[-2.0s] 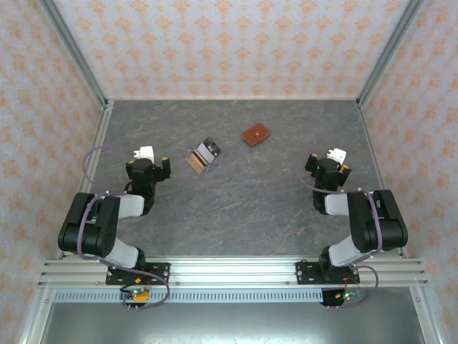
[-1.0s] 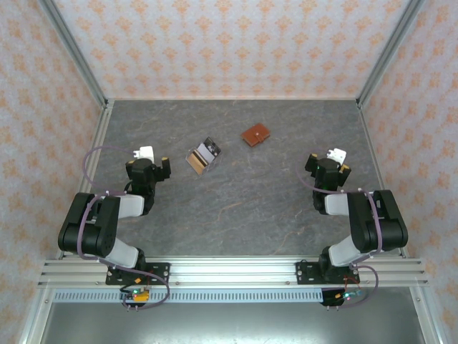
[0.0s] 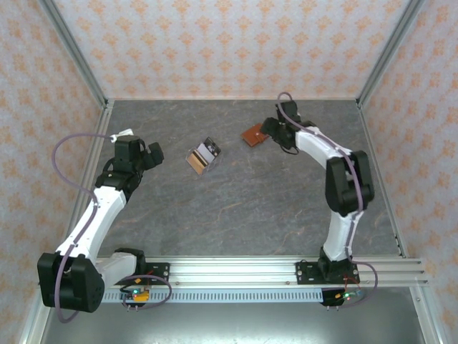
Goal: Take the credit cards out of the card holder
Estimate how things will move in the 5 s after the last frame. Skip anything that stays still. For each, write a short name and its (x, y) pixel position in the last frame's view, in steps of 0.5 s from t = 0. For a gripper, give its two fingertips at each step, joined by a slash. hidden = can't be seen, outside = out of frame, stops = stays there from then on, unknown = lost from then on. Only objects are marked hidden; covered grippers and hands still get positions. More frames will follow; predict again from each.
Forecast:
brown leather card holder: (255, 135) (255, 135) (255, 148) (255, 184) (256, 192) (256, 199) (257, 199) (257, 200) (255, 199) stops
robot's left gripper: (128, 158)/(153, 149) (127, 160)/(153, 150) (131, 161)/(156, 152) (151, 166)/(175, 159) (192, 177)/(214, 172) (222, 188)/(239, 184) (230, 197)/(244, 192) (238, 202)/(250, 195) (242, 201)/(251, 195) (244, 200)/(250, 195) (247, 196)/(248, 195)
robot's right gripper: (267, 129)/(282, 139) (253, 126)/(267, 132) (252, 141)/(267, 143) (253, 192)/(269, 190) (266, 186)/(278, 188) (268, 192)/(276, 195) (261, 184)/(269, 187) (262, 195)/(271, 198) (258, 197)/(266, 200) (258, 196)/(265, 200) (259, 189)/(268, 193)

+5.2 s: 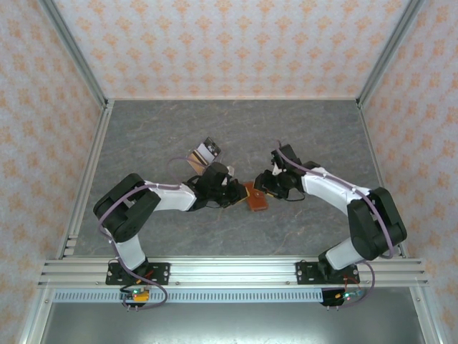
brown leather card holder: (255, 196) (255, 196) (255, 196) (253, 197) (250, 198) (239, 199) (225, 199) (226, 199) (231, 196) (235, 195) (236, 195)
robot's left gripper: (247, 196)/(248, 195) (247, 195)/(248, 195) (247, 196)/(247, 195) (244, 196)/(244, 196) (234, 197)/(248, 192) (203, 183)/(224, 173) (170, 182)/(191, 169) (175, 184)/(195, 173) (204, 191)/(218, 186) (216, 195)/(229, 189) (220, 196)/(234, 187)
robot's right gripper: (257, 188)/(266, 192) (252, 193)/(259, 195) (255, 195)/(260, 196) (271, 191)/(272, 191) (267, 191)/(272, 192) (264, 192)/(265, 192) (233, 180)/(235, 180) (240, 179)/(241, 179) (259, 181)/(260, 181) (262, 185)/(263, 186) (261, 186)/(263, 186)

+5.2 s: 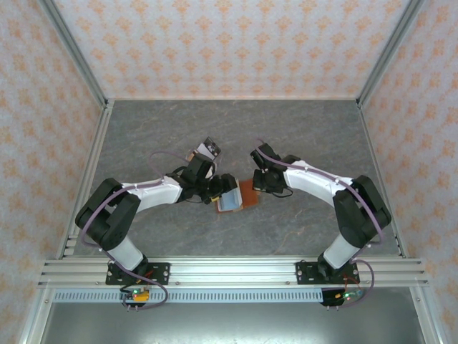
robot's left gripper: (221, 196)/(236, 187) (228, 193)/(240, 185) (243, 188)/(254, 181) (247, 191)/(257, 185) (246, 191)/(252, 188) (235, 183)/(242, 179) (217, 193)/(228, 187) (218, 196)/(228, 190) (221, 196)/(230, 191) (223, 192)/(230, 188) (237, 190)/(243, 186)
robot's right gripper: (261, 186)/(263, 187) (262, 187)/(263, 187) (261, 185)/(268, 187) (265, 181)/(274, 185) (254, 194)/(256, 194) (255, 198)/(256, 198) stops

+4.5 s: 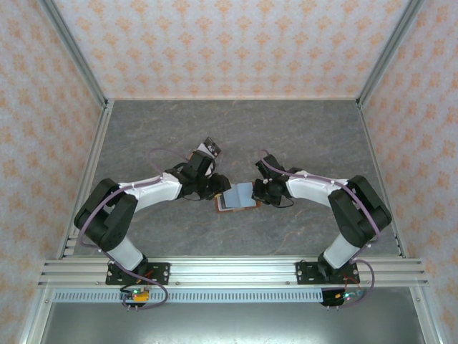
white credit card: hidden hidden hidden (243, 196) (242, 196) (241, 196) (236, 194) (226, 189) (215, 185) (213, 162) (212, 153)
robot's left gripper: (223, 192)/(229, 188) (236, 190)/(242, 186) (238, 185)/(245, 180) (231, 188)/(236, 185) (231, 193)/(237, 189) (231, 193)/(237, 190) (233, 192)/(237, 190) (233, 192)/(233, 192) (214, 185)/(214, 185) (204, 159)/(204, 159) (204, 149)/(204, 149)
robot's right gripper: (256, 198)/(258, 198) (256, 197)/(258, 198) (261, 182)/(263, 183) (247, 189)/(250, 189) (248, 195)/(252, 196) (247, 194)/(250, 195) (247, 194)/(249, 195) (247, 194)/(250, 195) (247, 190)/(253, 192) (224, 160)/(235, 169) (216, 147)/(219, 152)

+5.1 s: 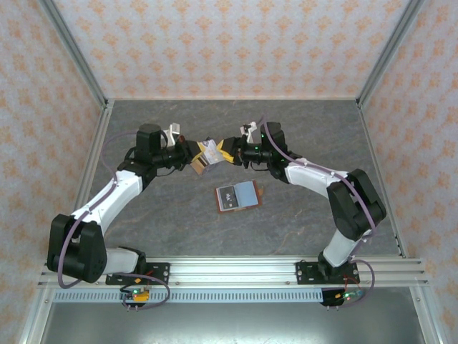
robot's left gripper: (204, 149)/(204, 149) (198, 155)/(202, 149) (160, 169)/(179, 155) (158, 171)/(177, 157) (159, 172)/(178, 159) (161, 174)/(180, 160) (166, 176)/(186, 163) (187, 182)/(204, 172) (209, 189)/(222, 183) (222, 193)/(229, 190) (225, 195)/(230, 194)
robot's right gripper: (217, 148)/(219, 152) (219, 153)/(219, 153) (218, 141)/(218, 141) (209, 143)/(209, 143) (207, 144)/(208, 143) (207, 149)/(213, 147) (230, 170)/(241, 171) (233, 186)/(241, 189) (243, 191)/(250, 195) (241, 191)/(245, 193) (242, 193)/(246, 196)

